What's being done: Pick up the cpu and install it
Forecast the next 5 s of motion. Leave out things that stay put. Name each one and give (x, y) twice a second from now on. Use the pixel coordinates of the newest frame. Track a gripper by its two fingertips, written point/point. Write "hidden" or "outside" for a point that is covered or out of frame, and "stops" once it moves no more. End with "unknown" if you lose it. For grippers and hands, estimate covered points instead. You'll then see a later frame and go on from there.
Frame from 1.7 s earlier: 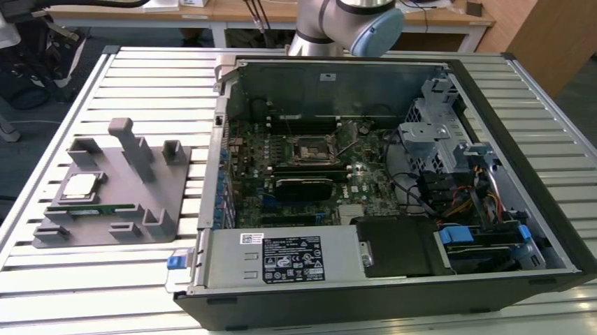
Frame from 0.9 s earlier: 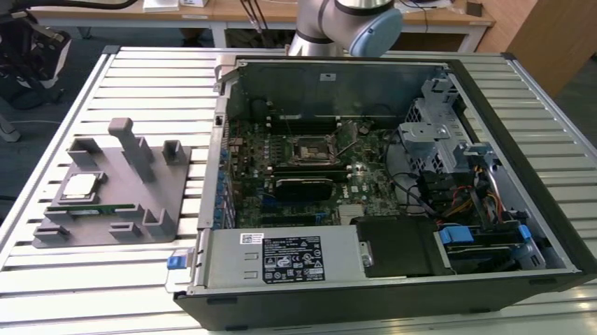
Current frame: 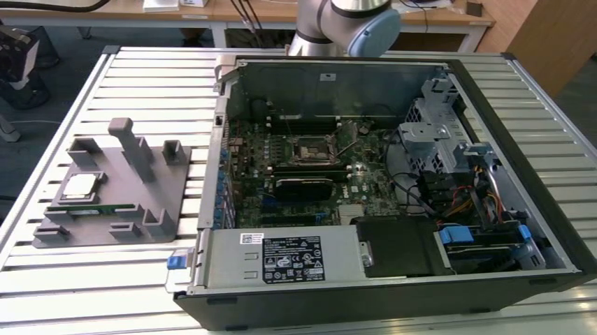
gripper: (42, 112)/(42, 112) (33, 113)/(32, 113) (32, 113)/(32, 113) (32, 113)/(32, 113) (34, 114)/(31, 114) (42, 115)/(24, 114) (49, 116)/(18, 116) (53, 120)/(17, 119) (55, 124)/(20, 123) (57, 126)/(23, 126) (59, 128)/(24, 127)

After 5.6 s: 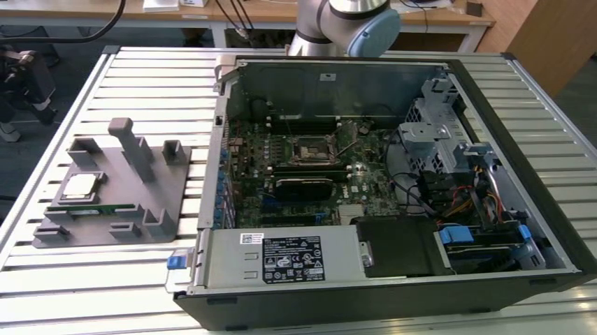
gripper: (60, 129)/(25, 129) (60, 130)/(26, 130) (61, 131)/(27, 131) (62, 132)/(28, 132) (63, 134)/(29, 133) (64, 135)/(30, 134) (65, 136)/(32, 135) (66, 137)/(33, 136) (67, 138)/(33, 138) stops

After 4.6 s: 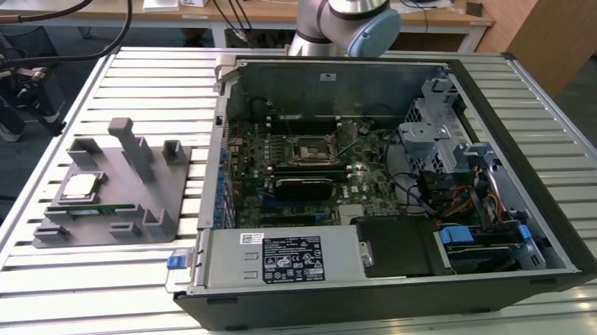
gripper: (68, 140)/(35, 139) (69, 142)/(37, 141) (70, 143)/(38, 142) (71, 144)/(39, 143) (72, 145)/(40, 144) (73, 147)/(41, 146) (74, 147)/(42, 147) (74, 148)/(42, 147) (75, 149)/(43, 149) (78, 154)/(46, 153) (79, 157)/(48, 157)

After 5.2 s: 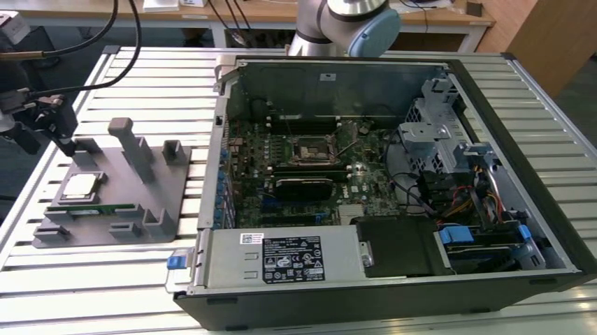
gripper: (80, 159)/(49, 159) (82, 160)/(50, 162) (85, 163)/(51, 165) (90, 163)/(45, 165) (94, 165)/(45, 168) (94, 169)/(46, 172) (96, 172)/(49, 174) (99, 175)/(52, 178) (101, 179)/(55, 181) (103, 183)/(57, 185) (105, 186)/(60, 188)

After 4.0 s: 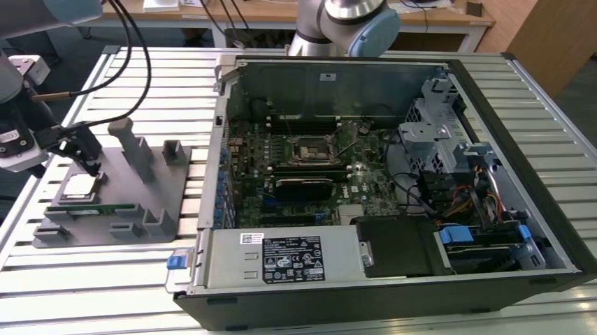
gripper: (101, 179)/(55, 181) (103, 183)/(57, 185) (105, 186)/(60, 188) (104, 189)/(67, 191) (103, 190)/(70, 192) stops

